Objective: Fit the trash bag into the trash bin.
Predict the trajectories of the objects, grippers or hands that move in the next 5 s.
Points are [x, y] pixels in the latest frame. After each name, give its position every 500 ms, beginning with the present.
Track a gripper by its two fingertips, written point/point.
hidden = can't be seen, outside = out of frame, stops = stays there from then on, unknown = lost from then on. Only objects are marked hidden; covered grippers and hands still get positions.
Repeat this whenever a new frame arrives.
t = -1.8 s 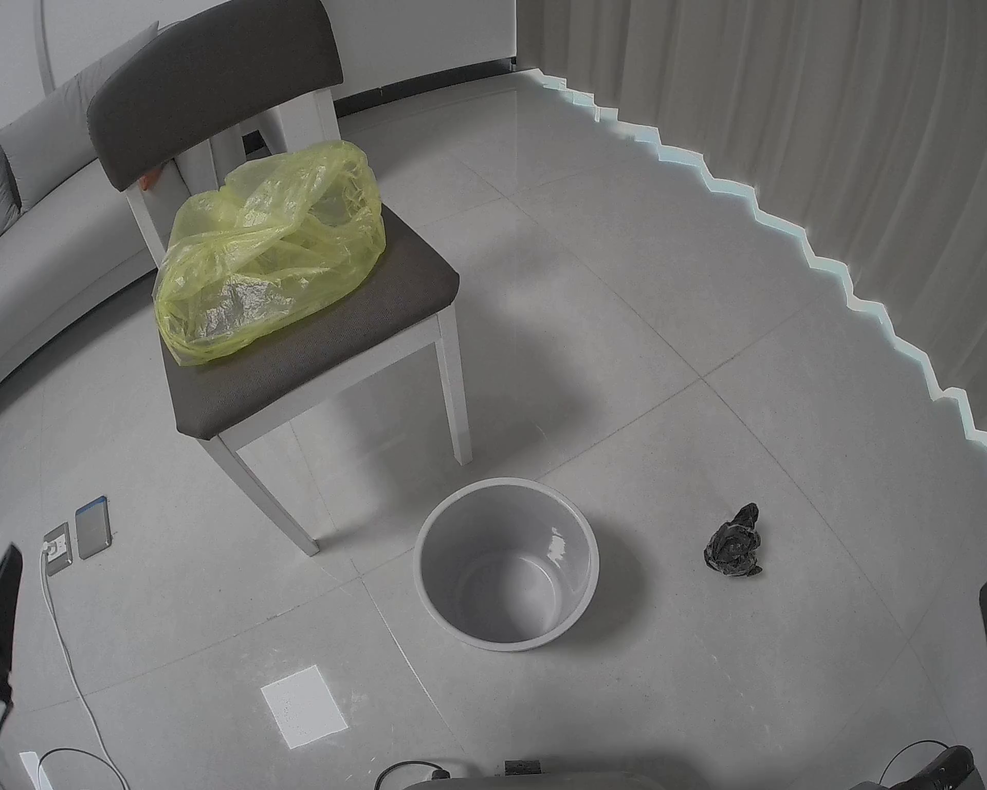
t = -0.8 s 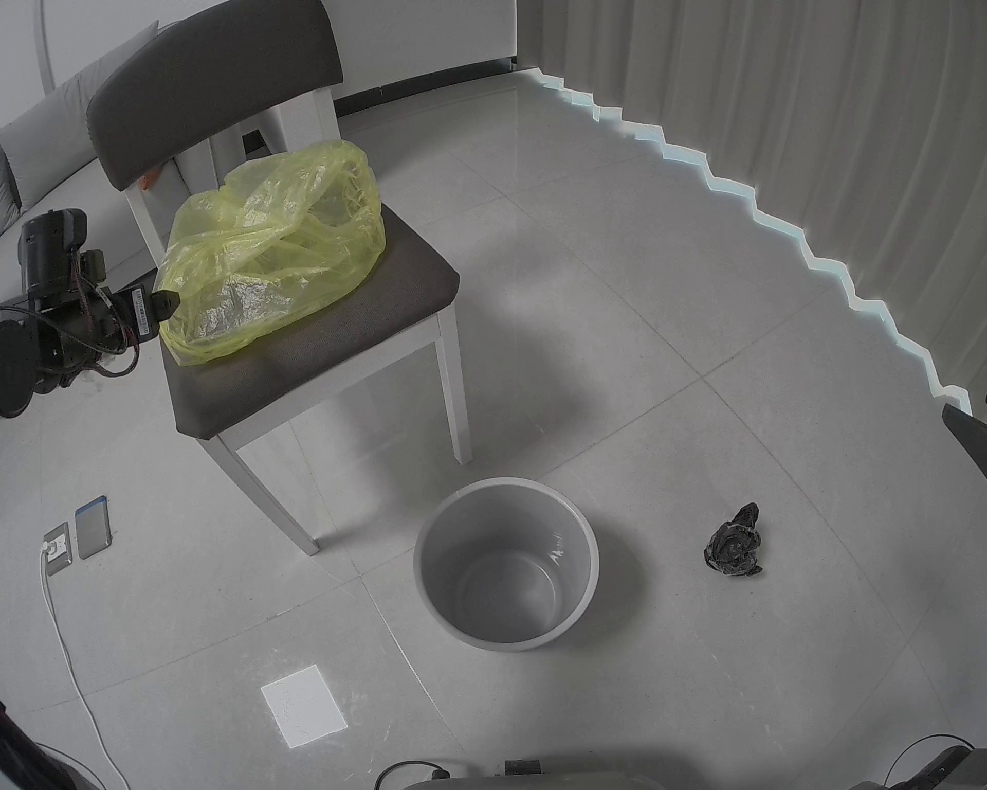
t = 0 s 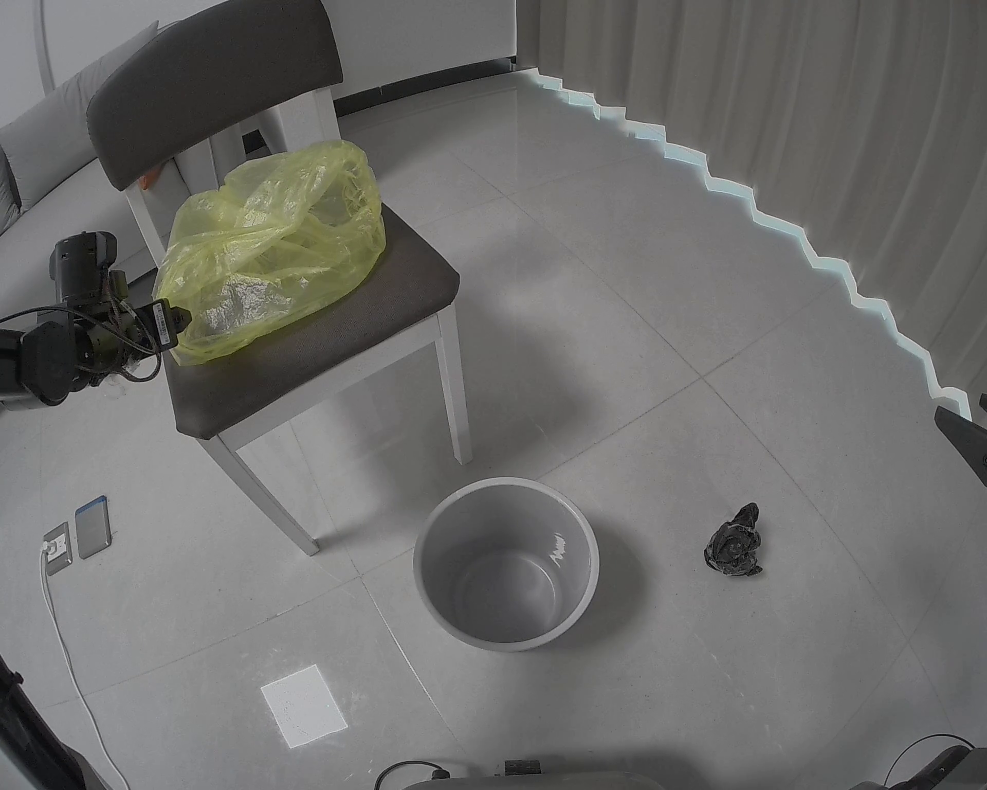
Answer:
yellow trash bag: [270, 252] [286, 243] [311, 271] [431, 441] [540, 497] [568, 483] [564, 474] [561, 465] [566, 442] [568, 430] [571, 442]
robot's left gripper: [136, 343]/[188, 324] [182, 300]/[185, 298] [251, 243]/[255, 246] [313, 364]/[314, 374] [404, 389]/[407, 400] [436, 307]/[440, 318] [435, 290]/[438, 300] [446, 257]/[450, 267] [450, 246]/[455, 255] [466, 258]/[471, 267] [385, 198]/[392, 200]
robot's right gripper: [941, 409]/[983, 399] [942, 408]/[983, 398] [946, 385]/[981, 371] [909, 326]/[944, 316] [794, 341]/[841, 335] [758, 473]/[806, 448] [745, 516]/[790, 476] [726, 538]/[774, 497] [709, 564]/[752, 525] [731, 539]/[733, 537] [752, 498]/[754, 497]

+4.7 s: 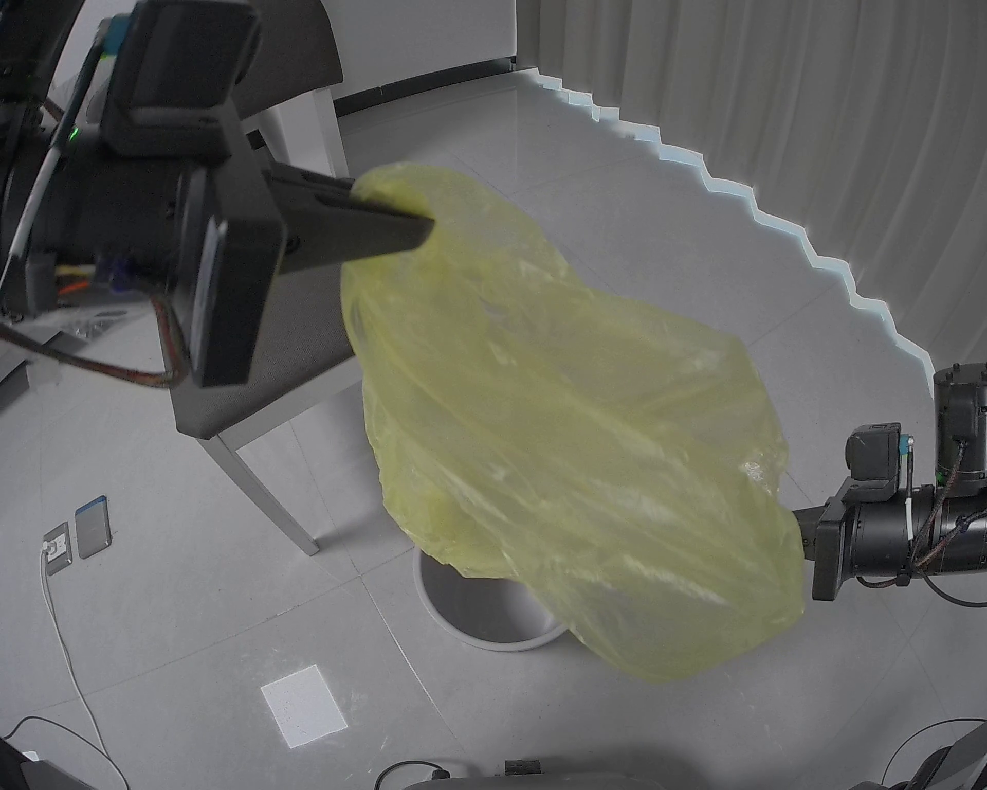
yellow trash bag: [568, 427] [573, 451] [578, 475] [547, 475] [529, 523] [529, 569] [532, 557] [535, 544] [522, 565] [510, 583] [506, 584]
robot's left gripper: [418, 228]/[424, 235] [396, 272]/[403, 273] [380, 420]/[386, 421] [382, 421]/[387, 421] [403, 496]/[407, 496] [404, 562]/[408, 562] [404, 589]/[409, 589] [413, 511]/[417, 511] [399, 563]/[403, 563] [392, 582]/[395, 582] [401, 573]/[405, 573]
robot's right gripper: [737, 529]/[739, 527] [758, 482]/[760, 481] [734, 444]/[737, 443] [674, 466]/[677, 464] [631, 525]/[634, 523] [639, 558]/[642, 557] [647, 571]/[650, 569] [628, 520]/[632, 519] [626, 559]/[629, 558] [615, 566]/[618, 564] [606, 577]/[639, 561]

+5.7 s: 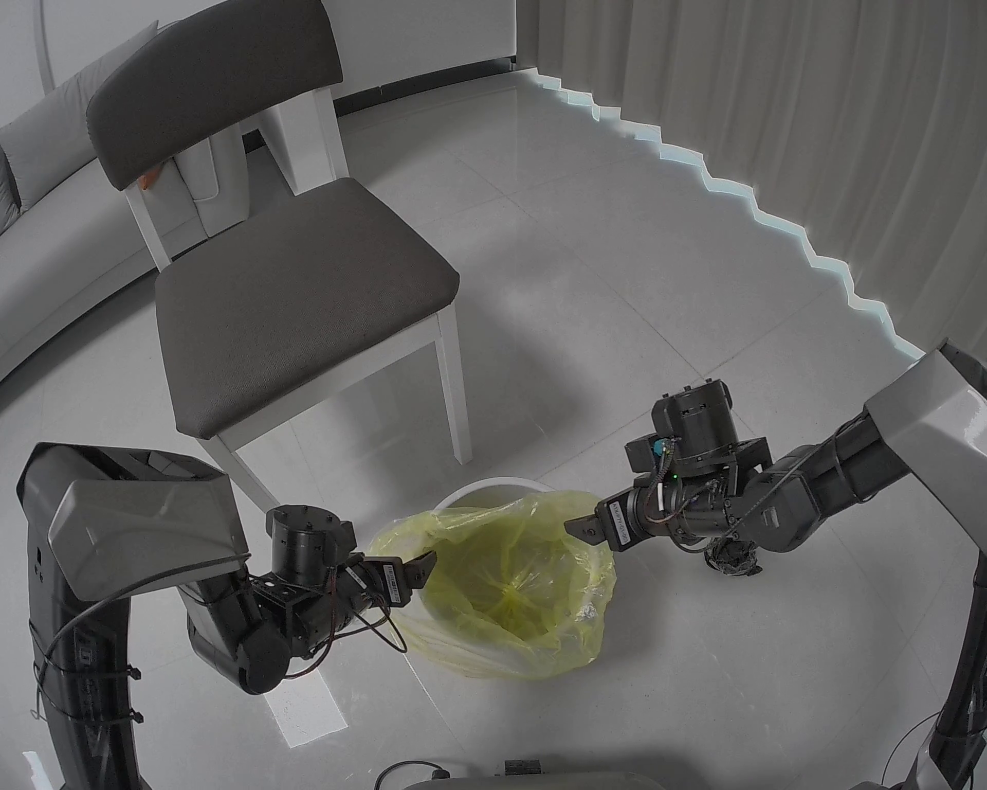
yellow trash bag: [500, 585] [497, 586] [497, 582] [497, 573] [498, 567] [499, 561] [500, 561] [497, 565] [487, 573] stops
robot's left gripper: [366, 558]/[433, 559] [340, 541]/[410, 541] [333, 527]/[404, 526] [329, 533]/[399, 532] [329, 541]/[400, 542] [329, 547]/[398, 548] [333, 566]/[402, 568] [332, 566]/[400, 568] [337, 557]/[405, 557] [342, 539]/[407, 541] [331, 543]/[394, 544]
robot's right gripper: [569, 522]/[636, 493] [549, 517]/[610, 482] [581, 497]/[590, 491] [579, 469]/[582, 468] [578, 442]/[581, 441] [580, 461]/[582, 459] [562, 472]/[565, 471] [574, 481]/[578, 478] [553, 485]/[611, 456] [584, 496]/[644, 465] [589, 506]/[649, 473]

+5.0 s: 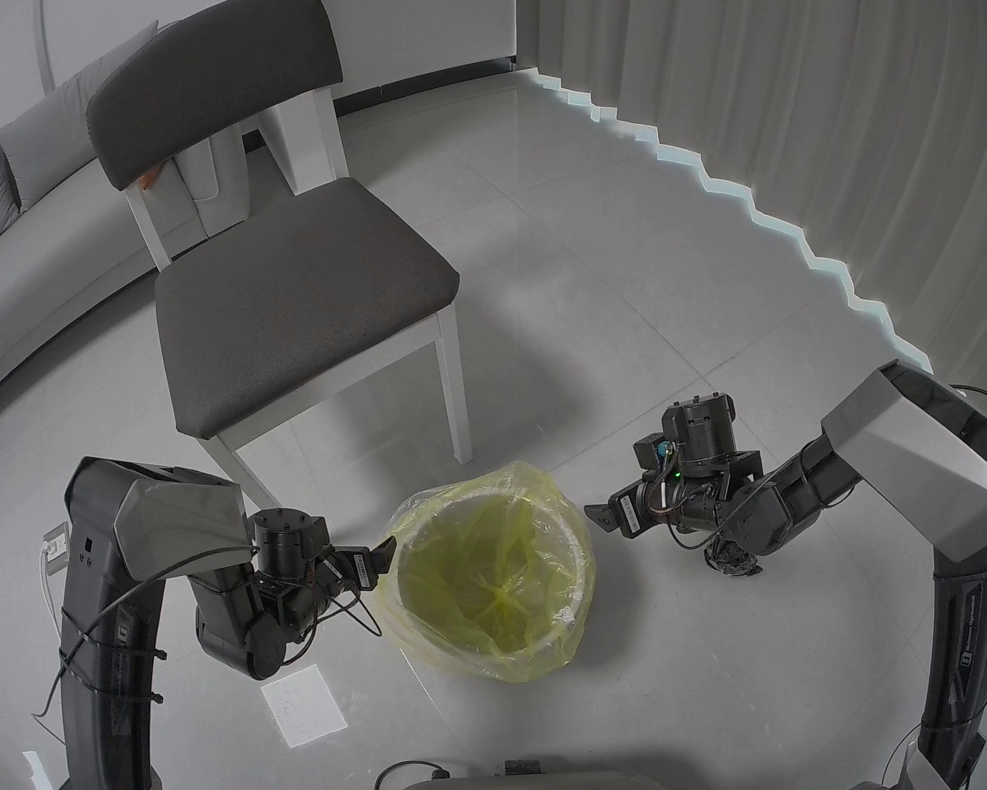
robot's left gripper: [331, 543]/[394, 544] [341, 544]/[402, 546] [339, 540]/[402, 542] [339, 547]/[401, 550] [340, 552]/[402, 555] [342, 558]/[403, 561] [343, 566]/[404, 570] [329, 553]/[391, 555] [310, 551]/[372, 552] [308, 562]/[370, 564] [308, 559]/[371, 561]
robot's right gripper: [589, 506]/[649, 473] [584, 524]/[643, 490] [575, 527]/[633, 495] [577, 533]/[634, 501] [578, 515]/[636, 484] [581, 528]/[637, 498] [587, 547]/[641, 518] [605, 515]/[662, 486] [500, 590]/[560, 540] [482, 618]/[537, 567] [473, 659]/[522, 603]

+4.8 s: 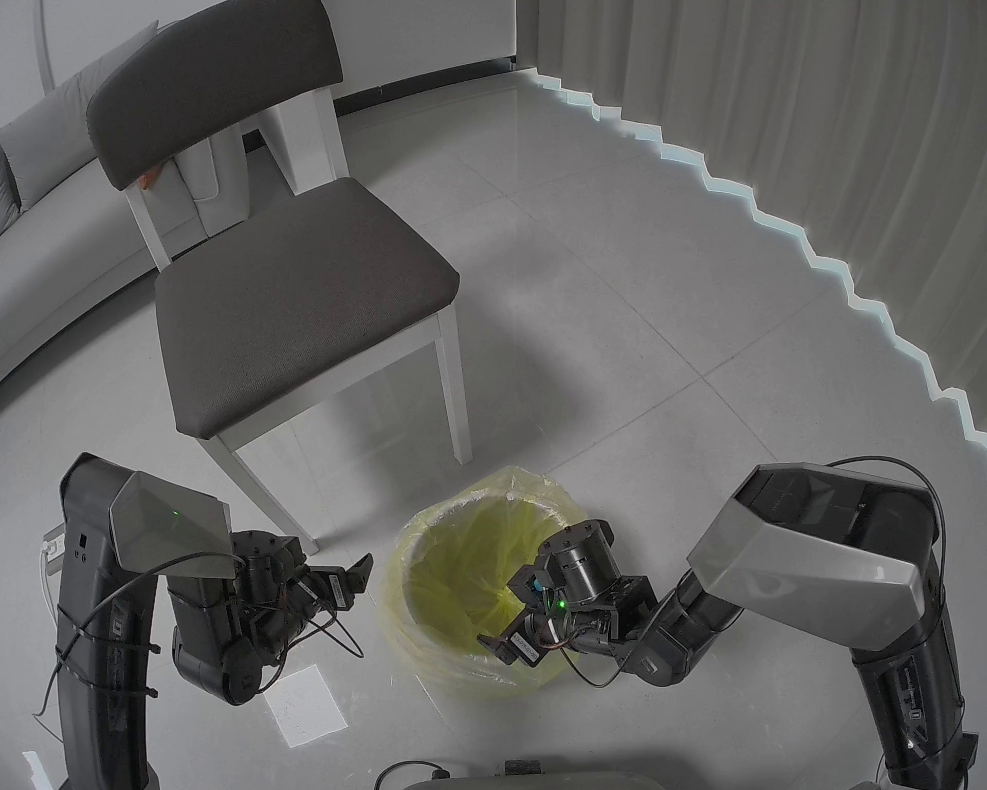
crumpled black plastic wrapper: hidden hidden [734, 543] [734, 543] [734, 543] [734, 543] [734, 543] [734, 536] [704, 505] [556, 471] [489, 532]
robot's left gripper: [308, 560]/[371, 563] [312, 559]/[375, 562] [311, 557]/[374, 560] [306, 553]/[370, 555] [301, 554]/[364, 555] [311, 556]/[374, 558] [320, 559]/[383, 562] [320, 561]/[383, 564] [319, 561]/[382, 564] [290, 551]/[359, 554] [263, 534]/[334, 536]
robot's right gripper: [481, 634]/[533, 580] [469, 678]/[518, 621] [540, 588]/[598, 540] [690, 535]/[744, 507] [731, 533]/[780, 507] [722, 533]/[769, 509] [719, 530]/[765, 507] [738, 527]/[743, 524] [735, 472]/[737, 470] [578, 440]/[581, 437] [483, 519]/[486, 516]

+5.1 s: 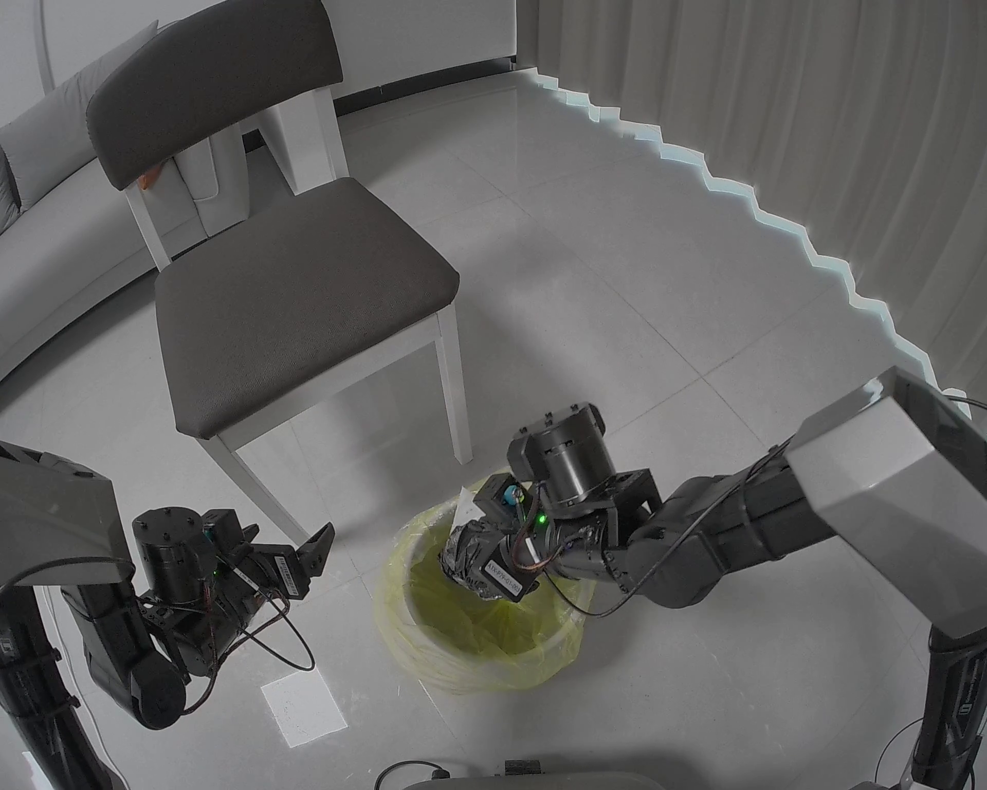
crumpled black plastic wrapper: [480, 549] [488, 586] [497, 602] [508, 597] [520, 574] [521, 577] [500, 616] stops
robot's left gripper: [261, 531]/[332, 533] [262, 530]/[334, 532] [262, 535]/[334, 536] [262, 532]/[334, 533] [284, 533]/[355, 534] [324, 566]/[390, 572] [332, 578]/[397, 586] stops
robot's right gripper: [482, 535]/[484, 532] [487, 573]/[490, 570] [495, 591]/[497, 589] [474, 616]/[518, 562] [484, 586]/[535, 530] [555, 496]/[615, 447] [559, 465]/[621, 420] [563, 479]/[619, 441] [563, 506]/[615, 471] [572, 521]/[622, 488] [615, 520]/[668, 484]

